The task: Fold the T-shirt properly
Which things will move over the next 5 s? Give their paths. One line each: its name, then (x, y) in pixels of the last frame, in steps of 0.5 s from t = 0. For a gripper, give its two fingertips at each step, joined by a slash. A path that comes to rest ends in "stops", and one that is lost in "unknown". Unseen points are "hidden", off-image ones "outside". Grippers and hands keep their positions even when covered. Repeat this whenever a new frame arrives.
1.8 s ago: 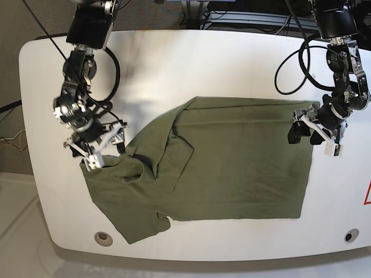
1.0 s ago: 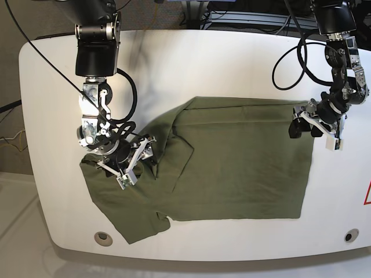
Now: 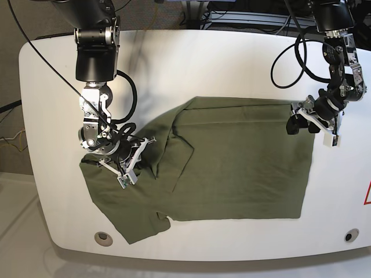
olive green T-shirt: (206, 167) (205, 167) (204, 166) (202, 166) (197, 164) (190, 162) (187, 161) stops
robot's left gripper: (310, 135)/(291, 136) (310, 133)/(291, 134) (310, 133)/(291, 134) (310, 133)/(291, 134) (310, 133)/(291, 134) (309, 133)/(291, 134) (309, 133)/(291, 134) (306, 132)/(287, 133) (305, 127)/(287, 128) (306, 123)/(288, 124) (308, 131)/(288, 131)
robot's right gripper: (143, 169)/(142, 169) (134, 165)/(133, 165) (112, 164)/(112, 164) (95, 151)/(94, 151) (75, 149)/(74, 149) (64, 145)/(63, 145) (67, 130)/(66, 131) (67, 131)/(66, 131) (72, 134)/(60, 137) (80, 132)/(50, 139) (80, 143)/(49, 152)

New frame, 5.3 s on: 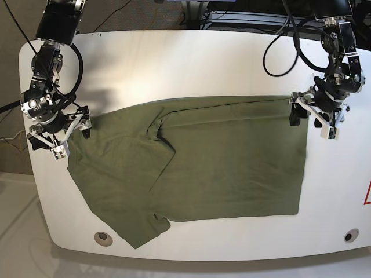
olive green T-shirt: (187, 160) (187, 160) (187, 160) (187, 161) (187, 161) (187, 161) (186, 161) (185, 160) (185, 159) (188, 153) (191, 145)
robot's left gripper: (314, 130)/(293, 128) (322, 129)/(301, 128) (319, 125)/(299, 123) (317, 120)/(298, 119) (315, 112)/(296, 112) (312, 119)/(294, 120) (294, 122)/(284, 122) (287, 121)/(286, 121) (289, 119)/(288, 119) (297, 113)/(296, 113) (303, 108)/(302, 108)
robot's right gripper: (85, 141)/(54, 150) (90, 139)/(59, 148) (90, 133)/(60, 141) (89, 134)/(59, 141) (90, 131)/(61, 137) (95, 135)/(66, 139) (95, 133)/(67, 137) (87, 132)/(85, 133) (87, 129)/(86, 129) (90, 113)/(89, 114) (103, 98)/(101, 98)

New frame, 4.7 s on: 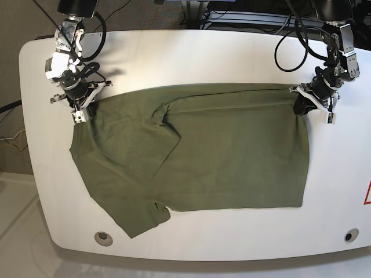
olive green T-shirt: (189, 149) (193, 142) (198, 139) (201, 136) (200, 137) (197, 137) (195, 136) (194, 136) (193, 135) (190, 134) (190, 134)
robot's left gripper: (300, 111)/(299, 111) (306, 106)/(304, 106) (314, 95)/(313, 95) (313, 95)/(312, 95) (311, 101)/(310, 101) (309, 102)/(308, 102) (309, 101)/(308, 101) (315, 103)/(295, 102) (316, 103)/(295, 102) (321, 101)/(300, 100) (329, 102)/(307, 101)
robot's right gripper: (95, 107)/(94, 107) (105, 95)/(103, 95) (106, 90)/(105, 90) (106, 90)/(105, 90) (104, 87)/(102, 87) (100, 82)/(99, 83) (100, 84)/(99, 84) (113, 82)/(89, 87) (104, 80)/(79, 85) (93, 82)/(67, 87) (88, 94)/(62, 98)

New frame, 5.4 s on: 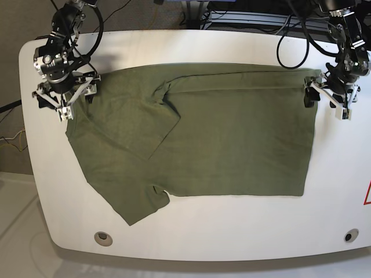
robot's left gripper: (331, 111)/(309, 111) (344, 143)/(320, 143) (340, 146)/(316, 145) (340, 146)/(317, 146) (339, 140)/(316, 140) (339, 140)/(316, 139) (340, 139)/(316, 139) (343, 146)/(320, 146) (344, 157)/(323, 160) (332, 164)/(312, 166) (330, 169)/(311, 174)
robot's right gripper: (85, 107)/(59, 111) (78, 147)/(51, 151) (90, 169)/(66, 171) (96, 179)/(75, 177) (94, 178)/(73, 176) (105, 174)/(84, 173) (125, 179)/(104, 178) (112, 176)/(110, 176) stops

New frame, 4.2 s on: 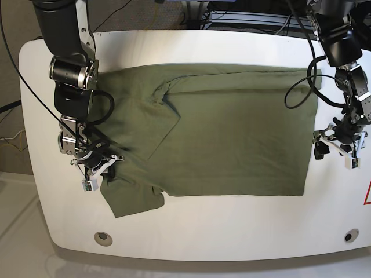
olive green T-shirt: (192, 133) (192, 133) (192, 133) (192, 133) (191, 133) (192, 131) (193, 129) (194, 128) (196, 130) (198, 132) (200, 134)
robot's left gripper: (340, 159)/(319, 161) (333, 169)/(313, 172) (322, 168)/(303, 172) (307, 173)/(288, 178) (299, 174)/(281, 179) (292, 171)/(292, 171) (296, 173)/(296, 173) (299, 179)/(298, 179) (300, 188)/(300, 188) stops
robot's right gripper: (110, 175)/(109, 175) (110, 175)/(109, 175) (110, 175)/(109, 175) (110, 174)/(109, 174) (110, 174)/(109, 174) (110, 174)/(109, 174) (108, 173)/(107, 173) (106, 171)/(105, 171) (98, 177)/(97, 177) (90, 174)/(88, 175) (82, 166)/(80, 166)

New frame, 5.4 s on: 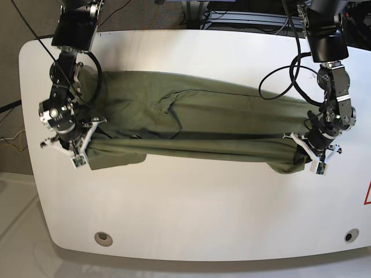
olive green T-shirt: (191, 122) (190, 115) (180, 105) (177, 101) (175, 100) (176, 102) (180, 103) (185, 104) (190, 107) (191, 110) (190, 111)
robot's left gripper: (299, 166)/(298, 166) (309, 161)/(308, 161) (309, 149)/(308, 149) (309, 135)/(309, 135) (305, 130)/(305, 130) (308, 130)/(307, 130) (317, 131)/(317, 131) (322, 125)/(321, 125) stops
robot's right gripper: (80, 150)/(78, 150) (76, 126)/(75, 127) (71, 108)/(70, 109) (77, 98)/(76, 99) (79, 95)/(77, 95) (79, 96)/(78, 96) (81, 101)/(79, 102) (87, 108)/(86, 108) (95, 115)/(93, 116) (95, 124)/(94, 124) (96, 121)/(95, 121)

